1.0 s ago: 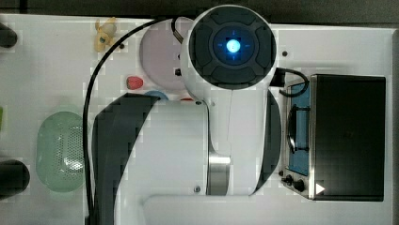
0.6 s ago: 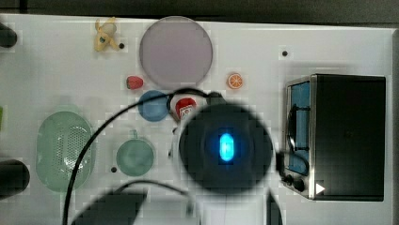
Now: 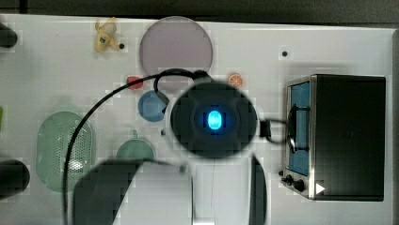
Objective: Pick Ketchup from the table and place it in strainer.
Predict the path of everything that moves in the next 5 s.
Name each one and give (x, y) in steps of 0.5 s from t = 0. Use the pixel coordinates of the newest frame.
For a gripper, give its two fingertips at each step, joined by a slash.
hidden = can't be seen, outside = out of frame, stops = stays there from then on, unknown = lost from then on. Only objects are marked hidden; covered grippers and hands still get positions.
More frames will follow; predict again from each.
red ketchup bottle: hidden (190, 126) (190, 126) (190, 126) (190, 126) (189, 125) (183, 116) (177, 107) (127, 128) (69, 147) (62, 145)
gripper: (213, 152)/(181, 122) (217, 135)/(186, 126) (216, 118)/(186, 119) (210, 119)/(184, 122) (206, 130)/(181, 133) (203, 128)/(185, 131) (209, 129)/(189, 132) (203, 117)/(176, 117) (137, 131)/(110, 132) (79, 151)/(54, 152) (69, 150)/(45, 149)

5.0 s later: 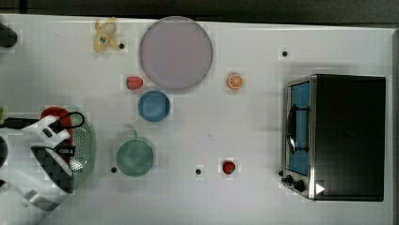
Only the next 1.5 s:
red ketchup bottle: (62, 145) (72, 145) (72, 145) hidden
gripper: (69, 149)/(46, 148) (80, 148)/(49, 144) (85, 148)/(54, 142) (130, 121)/(95, 103)

